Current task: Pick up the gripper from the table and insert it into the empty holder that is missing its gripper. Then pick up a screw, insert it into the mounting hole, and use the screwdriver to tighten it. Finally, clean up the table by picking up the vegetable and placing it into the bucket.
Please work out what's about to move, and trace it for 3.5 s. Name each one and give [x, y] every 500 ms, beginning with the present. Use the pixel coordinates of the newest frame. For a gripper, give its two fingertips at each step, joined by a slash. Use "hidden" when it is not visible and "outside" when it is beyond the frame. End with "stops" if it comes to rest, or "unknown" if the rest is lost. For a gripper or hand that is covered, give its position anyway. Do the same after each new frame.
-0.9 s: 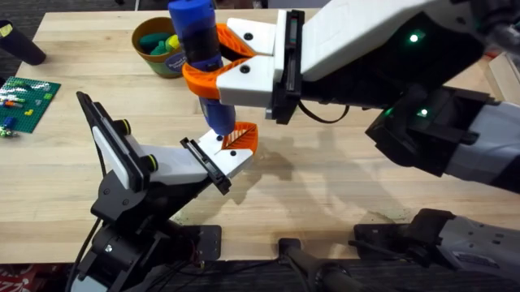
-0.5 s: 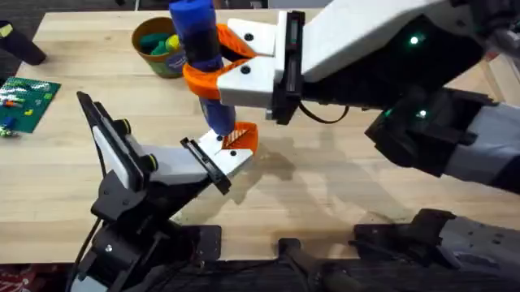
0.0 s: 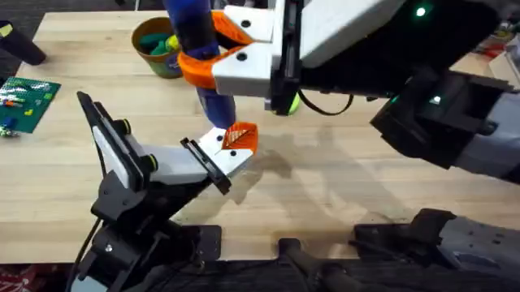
blue electric screwdriver: [201, 52] [193, 53] [189, 60] [185, 67] stops
right gripper: [180, 59]/[192, 23] [171, 60]/[184, 22] [168, 69]/[180, 30] [165, 77]/[176, 37] stops

